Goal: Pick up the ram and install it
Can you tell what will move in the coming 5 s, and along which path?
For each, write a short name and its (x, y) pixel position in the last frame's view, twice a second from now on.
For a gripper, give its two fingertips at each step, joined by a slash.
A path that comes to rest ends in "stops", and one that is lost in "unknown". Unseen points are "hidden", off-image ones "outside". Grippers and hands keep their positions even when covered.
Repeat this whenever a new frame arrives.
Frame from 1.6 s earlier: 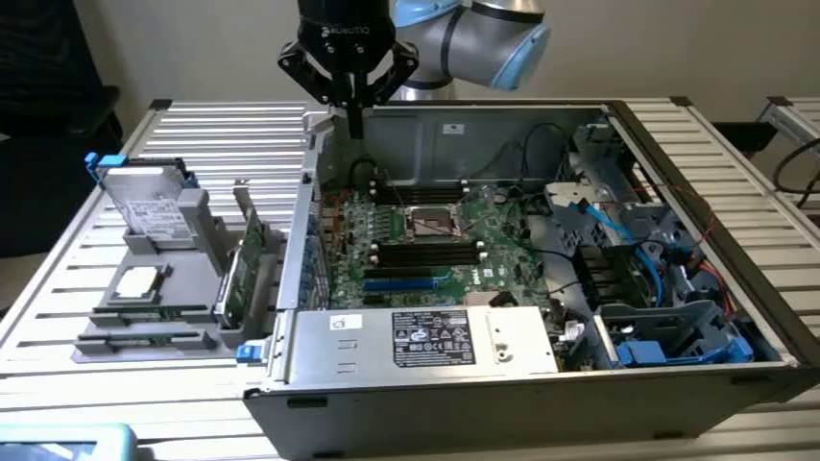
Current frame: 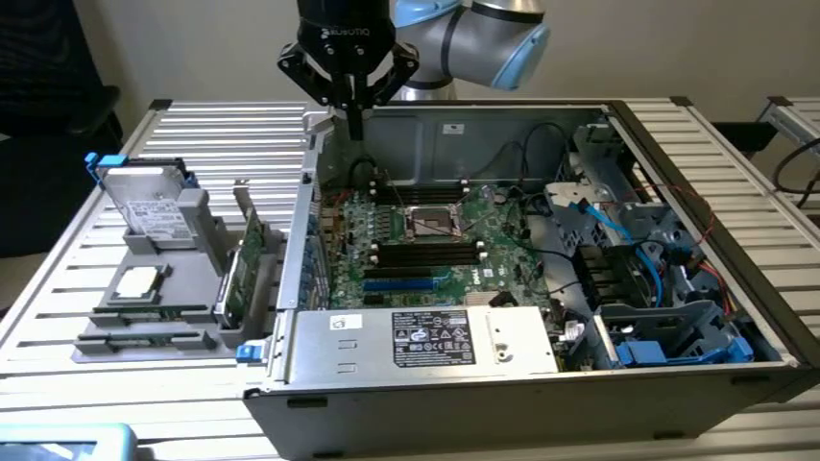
gripper: (358, 136)/(357, 136) (358, 148)/(357, 148) (352, 154)/(352, 154) (336, 157)/(336, 157) (315, 161)/(315, 161) (294, 164)/(294, 164) (273, 169)/(273, 169) (252, 177)/(252, 177) (234, 187)/(234, 187) (222, 199)/(222, 199) (210, 209)/(210, 209)

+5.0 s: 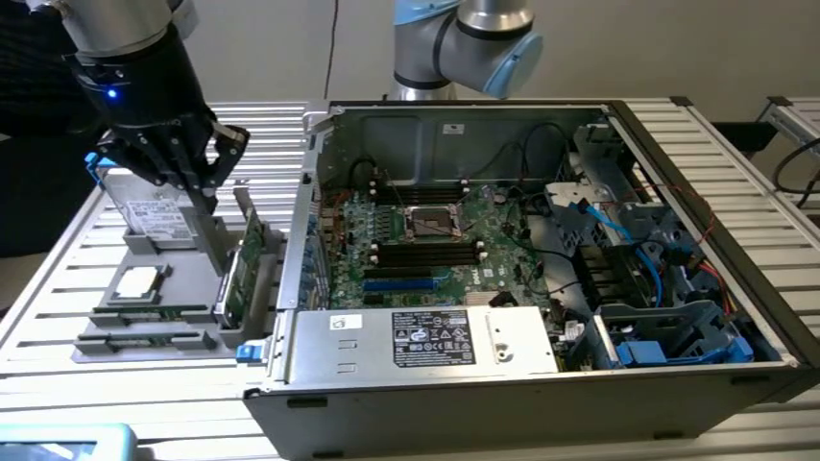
gripper: (210, 209)/(210, 209) (196, 217)/(196, 217) (180, 222)/(179, 222) (163, 227)/(163, 227) (148, 231)/(148, 231) (135, 234)/(134, 234) (125, 236)/(125, 236) stops

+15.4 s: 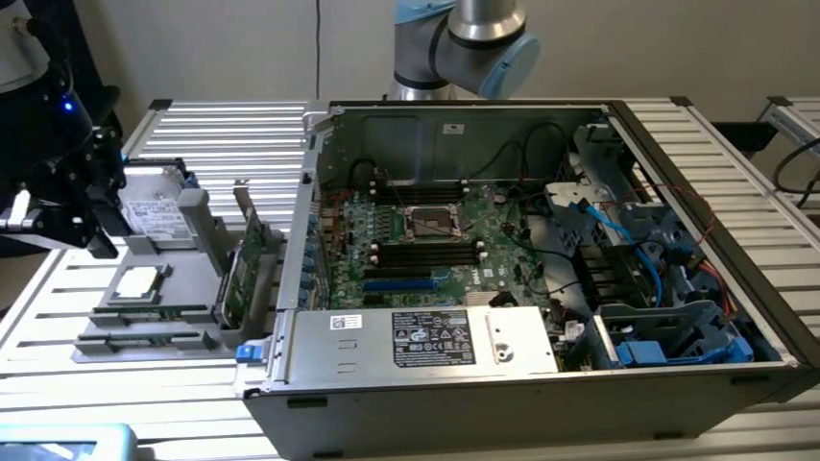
gripper: (121, 236)/(108, 257) (121, 237)/(109, 257) (122, 237)/(109, 258) (124, 237)/(108, 264) (125, 248)/(109, 275) (127, 258)/(111, 285) (130, 265)/(115, 292) (134, 270)/(119, 298) (135, 281)/(120, 309) (137, 288)/(124, 316) (141, 293)/(128, 321)

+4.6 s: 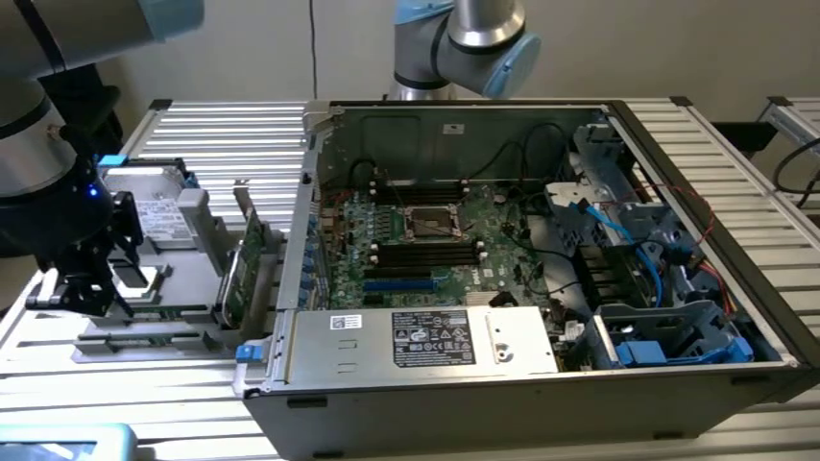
gripper: (138, 289)/(124, 317) (142, 294)/(129, 322) (146, 299)/(133, 327) (149, 304)/(137, 331) (152, 310)/(139, 338) (155, 315)/(143, 343) (158, 319)/(147, 346) (161, 322)/(150, 350) (162, 324)/(151, 351) (161, 331)/(155, 347) (157, 335)/(155, 338)

